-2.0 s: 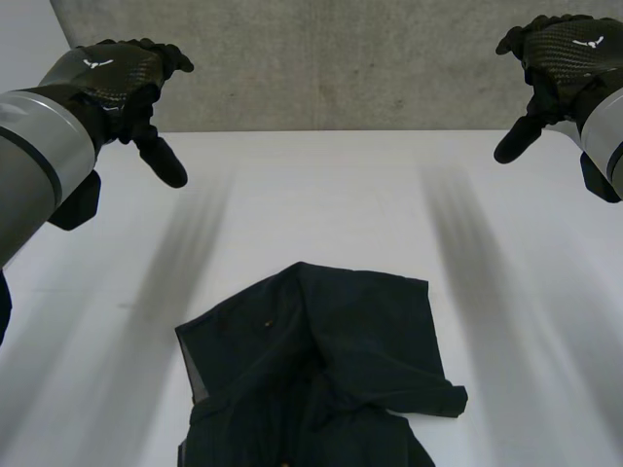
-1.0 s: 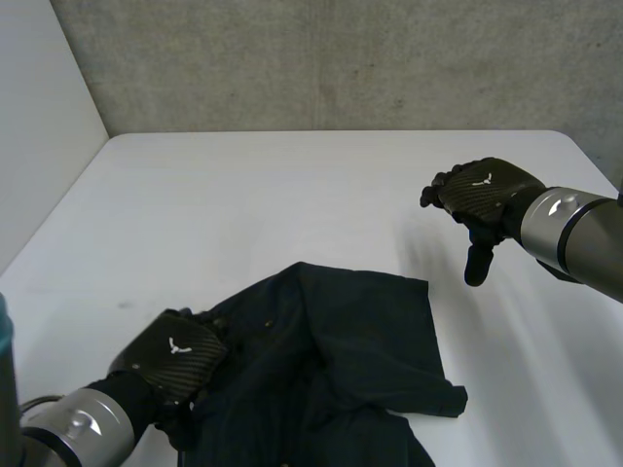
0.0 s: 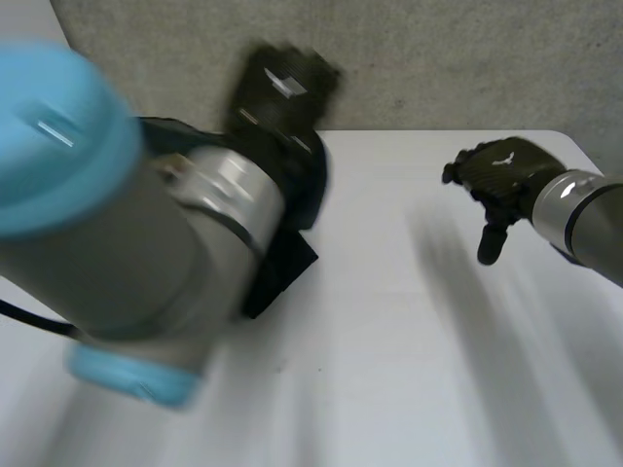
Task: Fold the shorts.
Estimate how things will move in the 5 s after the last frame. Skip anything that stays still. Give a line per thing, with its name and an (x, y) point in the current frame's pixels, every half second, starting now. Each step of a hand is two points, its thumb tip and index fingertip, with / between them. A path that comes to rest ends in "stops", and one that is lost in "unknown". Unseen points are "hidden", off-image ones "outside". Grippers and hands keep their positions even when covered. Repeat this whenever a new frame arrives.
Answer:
dark green shorts: (224, 209) (250, 237) (276, 265) (301, 282) (324, 281) (346, 280) (355, 268) (344, 250) (324, 233) (312, 231) (305, 240)
left robot hand: (311, 161)/(336, 78) (251, 203)/(270, 117) (190, 246)/(204, 156) (168, 280)/(179, 193) (202, 302)/(216, 228) (237, 324)/(252, 263) (254, 308)/(273, 257) (239, 254)/(257, 210) (211, 191)/(224, 154) (193, 205)/(207, 166) (183, 270)/(200, 225)
right robot hand: (486, 259)/(447, 180) (463, 251)/(433, 187) (440, 243)/(420, 195) (430, 255)/(412, 214) (438, 296)/(413, 252) (446, 337)/(413, 289) (449, 323)/(421, 279) (446, 262)/(423, 222) (440, 191)/(420, 154) (434, 208)/(412, 170) (427, 283)/(401, 243)

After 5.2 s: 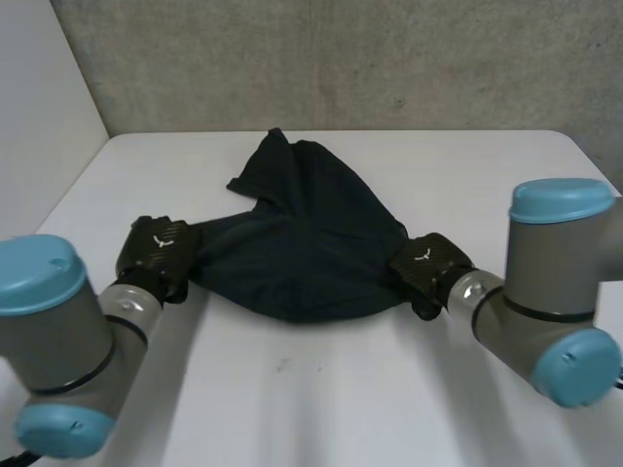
dark green shorts: (302, 243) (297, 268) (297, 268) (298, 263) (299, 242) (298, 225) (303, 221) (309, 217) (316, 224) (320, 222) (318, 200)
left robot hand: (179, 296)/(197, 248) (167, 335)/(188, 257) (160, 340)/(176, 284) (156, 329)/(170, 290) (121, 256)/(141, 214) (82, 179)/(105, 127) (129, 223)/(146, 180) (176, 267)/(186, 233) (175, 267)/(185, 232) (157, 240)/(168, 201) (131, 187)/(144, 145)
right robot hand: (424, 313)/(396, 272) (423, 353)/(392, 293) (415, 355)/(389, 296) (414, 343)/(394, 294) (437, 261)/(414, 218) (454, 186)/(430, 143) (436, 218)/(411, 176) (418, 250)/(392, 209) (434, 276)/(413, 223) (453, 270)/(435, 209) (465, 217)/(443, 161)

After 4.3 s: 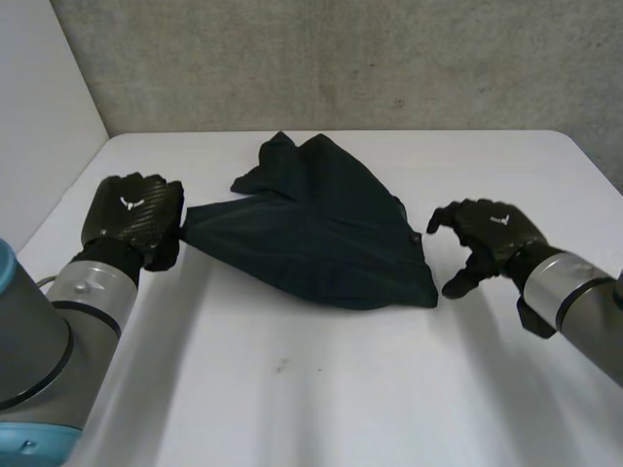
dark green shorts: (321, 231) (319, 209) (316, 187) (330, 182) (326, 10) (314, 195) (319, 299) (321, 316) stops
left robot hand: (167, 261)/(178, 224) (141, 208)/(154, 168) (115, 156)/(129, 112) (165, 90)/(177, 53) outside (169, 276)/(178, 243) (139, 335)/(173, 249) (205, 318)/(233, 226) (222, 317)/(247, 235) (219, 318)/(244, 239) (218, 318)/(243, 240)
right robot hand: (449, 291)/(431, 229) (460, 238)/(440, 180) (472, 185)/(448, 131) (451, 108)/(430, 65) outside (424, 311)/(393, 270) (459, 328)/(419, 255) (481, 313)/(454, 250) (455, 294)/(432, 246) (415, 288)/(379, 247) (412, 270)/(378, 224)

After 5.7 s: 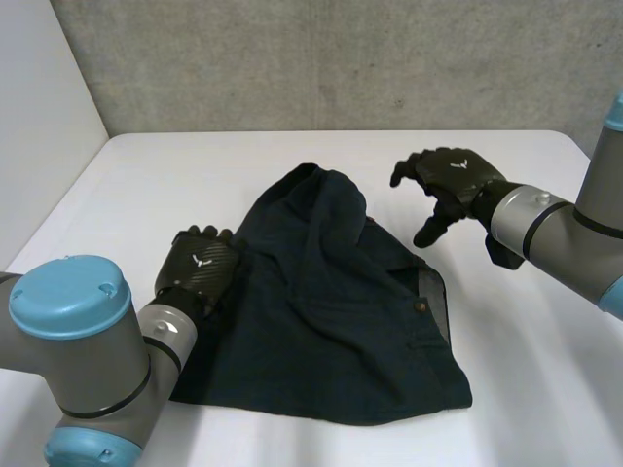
dark green shorts: (316, 314) (323, 306) (329, 299) (332, 299) (330, 299) (329, 300) (329, 300) (332, 296) (346, 255) (365, 207) (360, 234)
left robot hand: (218, 319)/(241, 243) (219, 323)/(240, 252) (219, 326)/(239, 261) (219, 326)/(239, 255) stops
right robot hand: (421, 241)/(394, 182) (432, 236)/(416, 197) (444, 232)/(437, 212) (419, 260)/(393, 216) (351, 284)/(315, 243) (374, 249)/(344, 203) (407, 235)/(379, 190) (404, 227)/(378, 193) (407, 131)/(389, 106) (439, 65)/(431, 28) (477, 174)/(456, 105)

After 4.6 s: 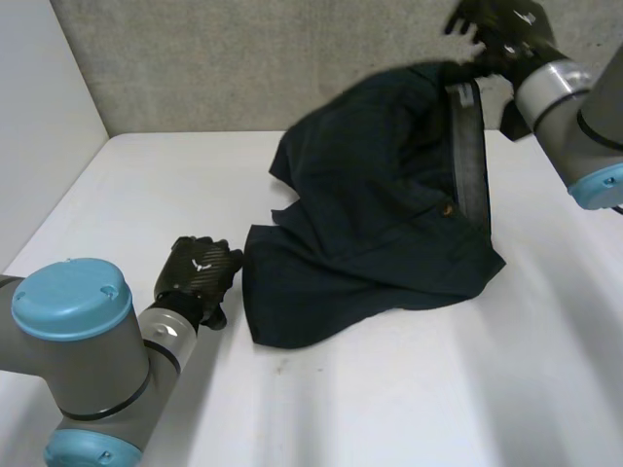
dark green shorts: (368, 209) (358, 240) (360, 233) (363, 226) (365, 219) (336, 184) (307, 150) (277, 115) (311, 268) (307, 313) (307, 313)
left robot hand: (219, 324)/(239, 256) (224, 318)/(242, 253) (235, 304)/(252, 246) (245, 289)/(263, 240) (256, 274)/(273, 233) (213, 220)/(226, 182) (171, 166)/(180, 130) (128, 112)/(134, 78) (144, 321)/(162, 277) (130, 337)/(166, 247) (247, 222)/(283, 162)
right robot hand: (454, 74)/(449, 29) (483, 198)/(458, 125) (482, 214)/(461, 152) (482, 230)/(464, 179) (482, 245)/(467, 206) (453, 218)/(440, 175) (423, 191)/(413, 143) (394, 163)/(386, 112) (424, 356)/(385, 313) (458, 405)/(397, 326) (455, 370)/(408, 280)

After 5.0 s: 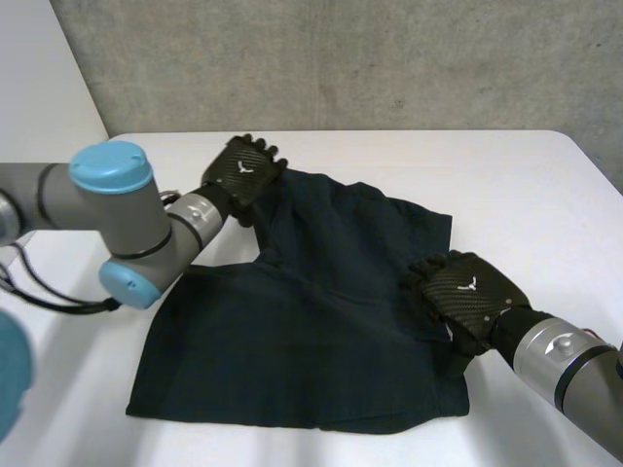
left robot hand: (247, 222)/(283, 162) (254, 220)/(285, 164) (258, 217)/(287, 163) (254, 211)/(288, 157) (251, 204)/(285, 149) (257, 220)/(295, 161) (264, 236)/(305, 172) (260, 232)/(291, 196) (236, 239)/(257, 212) (219, 219)/(241, 191) (215, 225)/(237, 195)
right robot hand: (455, 370)/(408, 280) (452, 374)/(405, 288) (450, 377)/(403, 293) (450, 377)/(401, 291) (451, 374)/(403, 289) (452, 374)/(406, 288) (454, 374)/(410, 288) (450, 376)/(406, 293) (449, 377)/(406, 295) (449, 380)/(403, 298) (450, 381)/(401, 300)

